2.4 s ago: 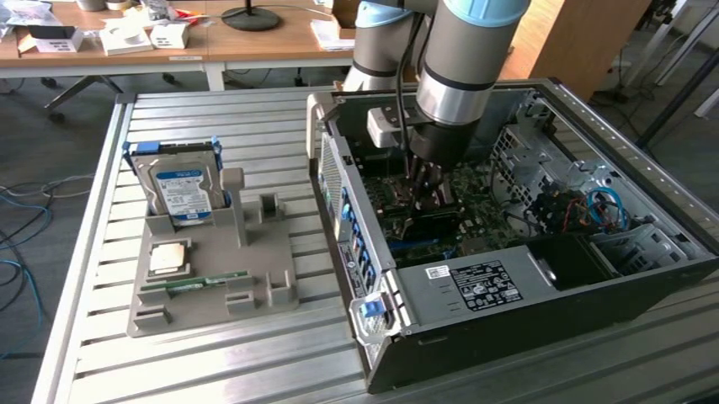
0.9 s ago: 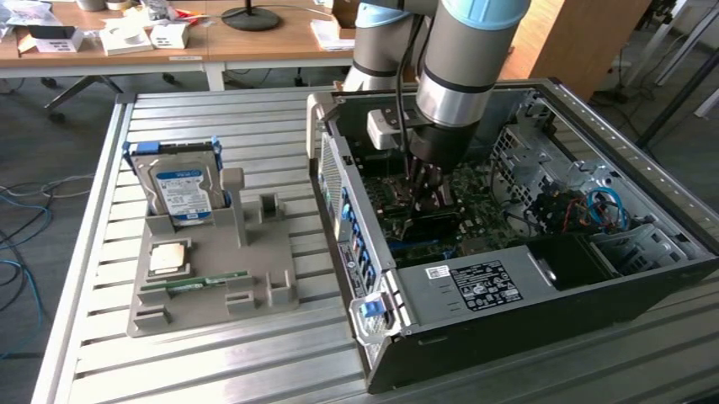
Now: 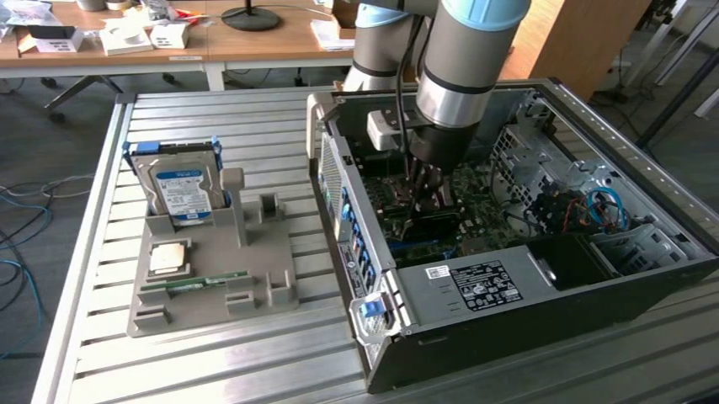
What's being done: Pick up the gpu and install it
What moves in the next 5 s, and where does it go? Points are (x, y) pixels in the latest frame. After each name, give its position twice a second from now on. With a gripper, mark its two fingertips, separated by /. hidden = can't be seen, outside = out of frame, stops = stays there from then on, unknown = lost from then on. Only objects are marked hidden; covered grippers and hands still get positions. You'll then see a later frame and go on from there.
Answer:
black robot gripper: (421, 212)/(419, 206) (421, 212)/(419, 207) (421, 213)/(419, 207) (421, 213)/(419, 208) (421, 213)/(419, 208) (421, 213)/(419, 208) (421, 213)/(419, 208) (422, 210)/(420, 204) (423, 206)/(421, 200) (425, 200)/(422, 194) (427, 193)/(425, 188)

